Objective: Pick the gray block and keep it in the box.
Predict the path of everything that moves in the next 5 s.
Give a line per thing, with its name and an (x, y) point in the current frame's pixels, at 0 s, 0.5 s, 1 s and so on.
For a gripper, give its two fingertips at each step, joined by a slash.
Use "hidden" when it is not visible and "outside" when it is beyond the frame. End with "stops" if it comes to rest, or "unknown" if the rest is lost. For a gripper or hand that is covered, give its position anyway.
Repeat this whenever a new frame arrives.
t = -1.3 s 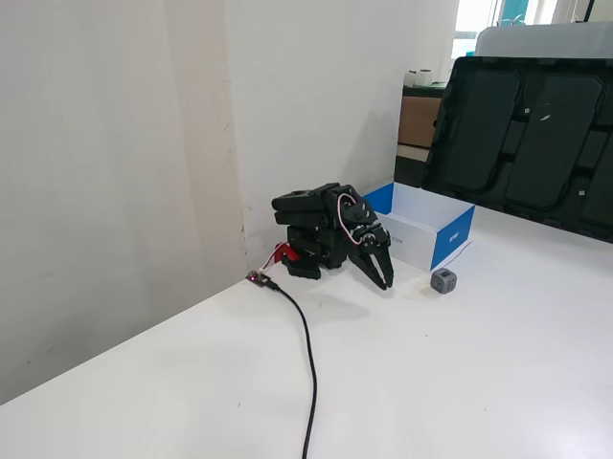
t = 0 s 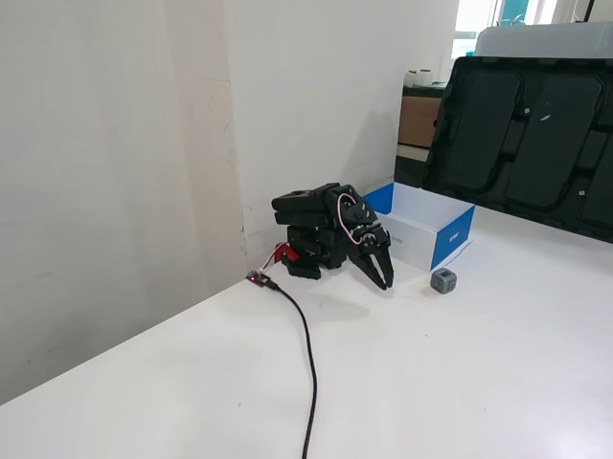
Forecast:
gripper: (388, 289)/(388, 289) (388, 289)/(388, 289) (390, 287)/(390, 287) (397, 282)/(397, 282) (408, 263)/(408, 263) (413, 262)/(413, 262) (428, 261)/(428, 261) (436, 257)/(436, 257) (439, 258)/(439, 258) (439, 266)/(439, 266) (430, 273)/(441, 268)

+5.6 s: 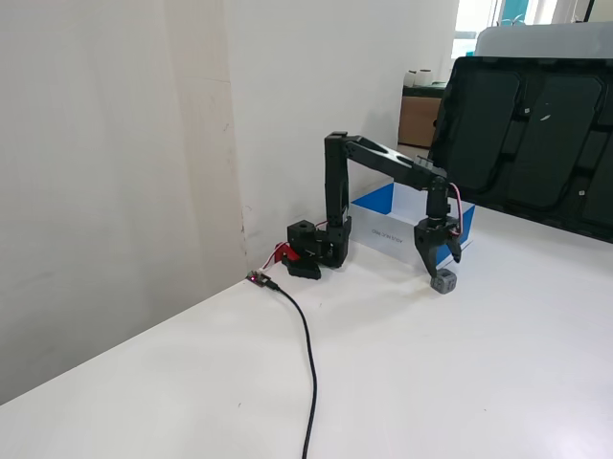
gray block: (443, 281) (444, 282) (444, 283) (449, 273) (460, 248) (467, 216) (443, 184) (420, 195) (420, 204) (416, 229) hidden
gripper: (431, 277)/(453, 268) (432, 285)/(454, 276) (430, 289)/(447, 282) (438, 292)/(448, 288) (449, 273)/(461, 269) (458, 229)/(469, 222) (435, 197)/(443, 189) (415, 207)/(421, 200) (418, 208)/(423, 201) (414, 210)/(420, 202) (422, 216)/(422, 216)

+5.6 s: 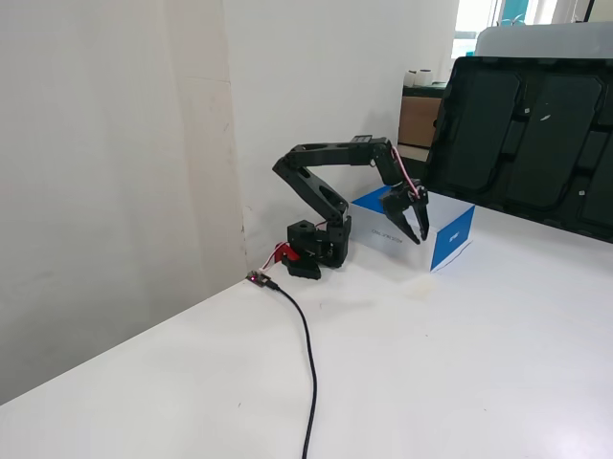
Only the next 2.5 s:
gripper: (417, 245)/(417, 245) (408, 264)/(408, 264) (404, 273)/(404, 273) (394, 286)/(394, 286) stops

